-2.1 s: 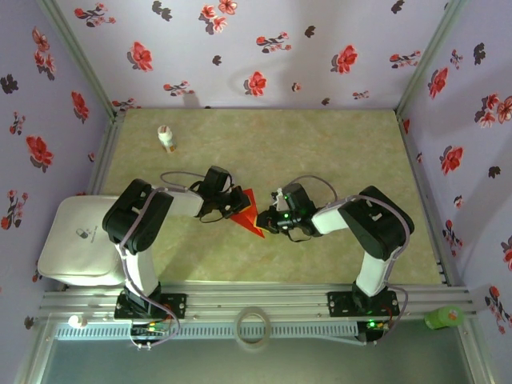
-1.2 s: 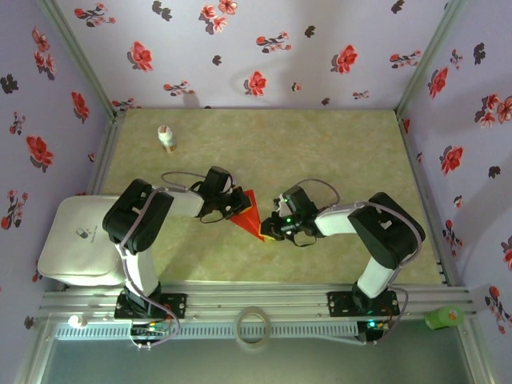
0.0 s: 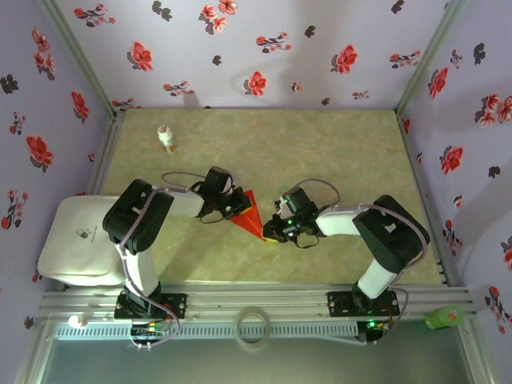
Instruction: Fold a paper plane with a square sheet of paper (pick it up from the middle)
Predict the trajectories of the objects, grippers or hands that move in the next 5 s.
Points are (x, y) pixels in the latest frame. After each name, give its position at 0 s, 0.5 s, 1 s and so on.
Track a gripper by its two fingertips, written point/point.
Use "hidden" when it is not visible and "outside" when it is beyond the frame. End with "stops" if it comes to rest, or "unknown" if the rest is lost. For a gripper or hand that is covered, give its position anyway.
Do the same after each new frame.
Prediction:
robot's right gripper: (263, 236)/(265, 237) (265, 238)/(266, 238) (266, 239)/(268, 240) (261, 227)/(261, 227) (253, 231)/(253, 231) (255, 234)/(256, 234) (263, 238)/(263, 239) (252, 220)/(252, 220) (257, 225)/(257, 225) stops

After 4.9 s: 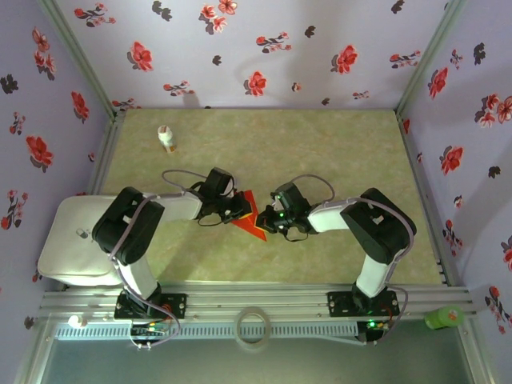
robot's left gripper: (252, 212)/(252, 212) (247, 212)/(247, 212) (240, 203)/(240, 203) (226, 188)/(226, 188) (235, 183)/(236, 183) (252, 214)/(252, 214) (251, 218)/(251, 218) (239, 205)/(239, 205) (230, 194)/(230, 194) (231, 184)/(232, 184) (246, 212)/(247, 211)

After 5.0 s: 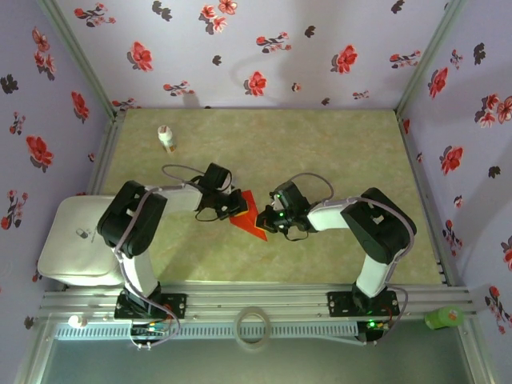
robot's left gripper: (247, 210)/(247, 210) (246, 211)/(246, 211) (246, 211)/(246, 211) (246, 211)/(246, 211) (246, 211)/(246, 211) (245, 210)/(245, 210) (245, 210)/(245, 210) (245, 210)/(245, 210) (245, 210)/(245, 210) (244, 210)/(245, 209) (241, 194)/(246, 191)
robot's right gripper: (257, 226)/(257, 226) (256, 226)/(256, 226) (248, 222)/(248, 222) (259, 233)/(259, 233) (267, 241)/(268, 242) (266, 235)/(271, 239) (266, 236)/(271, 239) (263, 232)/(268, 235) (261, 227)/(266, 231) (263, 227)/(264, 228) (265, 226)/(265, 226)

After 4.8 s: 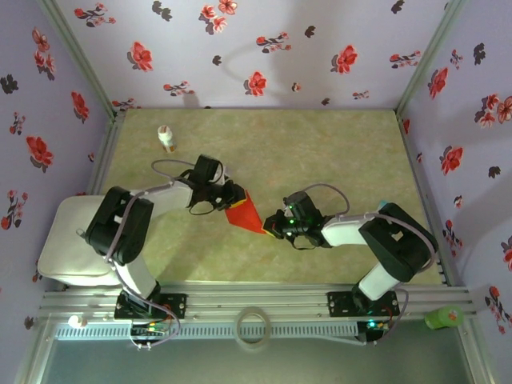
red folded paper: (245, 211) (254, 206) (274, 194) (286, 189) (277, 199) (263, 208) (260, 211) stops
robot's left gripper: (242, 201)/(246, 198) (236, 186)/(241, 183) (220, 177)/(229, 174) (205, 175)/(223, 170) (187, 179)/(206, 170) (189, 177)/(204, 167) (207, 182)/(215, 175) (220, 186)/(226, 181) (245, 194)/(246, 193) (253, 202)/(253, 202) (252, 206)/(253, 206)
robot's right gripper: (264, 227)/(264, 227) (272, 221)/(272, 221) (288, 212)/(288, 212) (302, 207)/(302, 207) (287, 212)/(287, 212) (257, 234)/(263, 229) (270, 217)/(271, 218) (259, 224)/(260, 225) (257, 224)/(258, 224) (256, 223)/(257, 224) (270, 206)/(275, 211)

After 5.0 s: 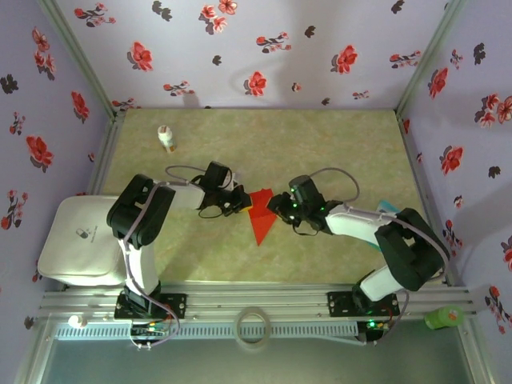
robot's right gripper: (269, 206)/(275, 211) (275, 211)/(281, 216) (274, 208)/(279, 213) (273, 208)/(278, 213) (271, 204)/(276, 208) (272, 203)/(273, 205) (280, 208)/(280, 208) (276, 209)/(276, 210) (274, 208)/(276, 212) (273, 205)/(276, 208) (275, 209)/(275, 209)

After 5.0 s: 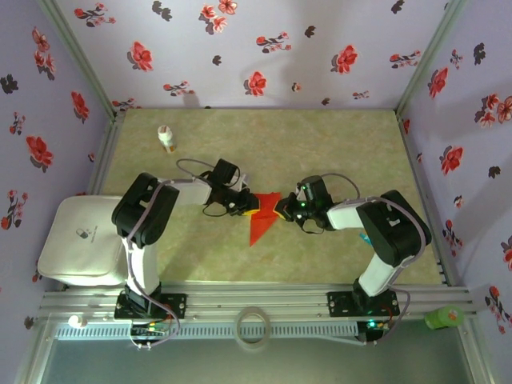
red folded paper: (264, 214) (267, 210) (270, 206) (270, 206) (270, 206) (270, 206) (270, 205) (270, 204) (274, 206) stops
robot's left gripper: (257, 210)/(260, 209) (263, 209)/(271, 211) (257, 219)/(268, 226) (257, 220)/(266, 228) (259, 218)/(268, 226) (259, 219)/(266, 225) (260, 219)/(265, 224) (260, 219)/(263, 222) (261, 220)/(261, 220) (268, 225)/(268, 225) (270, 225)/(270, 226)
robot's right gripper: (275, 209)/(275, 209) (280, 205)/(280, 205) (279, 205)/(279, 205) (279, 204)/(279, 204) (279, 204)/(279, 204) (278, 202)/(278, 203) (278, 202)/(278, 203) (278, 201)/(279, 202) (284, 200)/(288, 206) (302, 201)/(308, 208) (298, 208)/(304, 215)

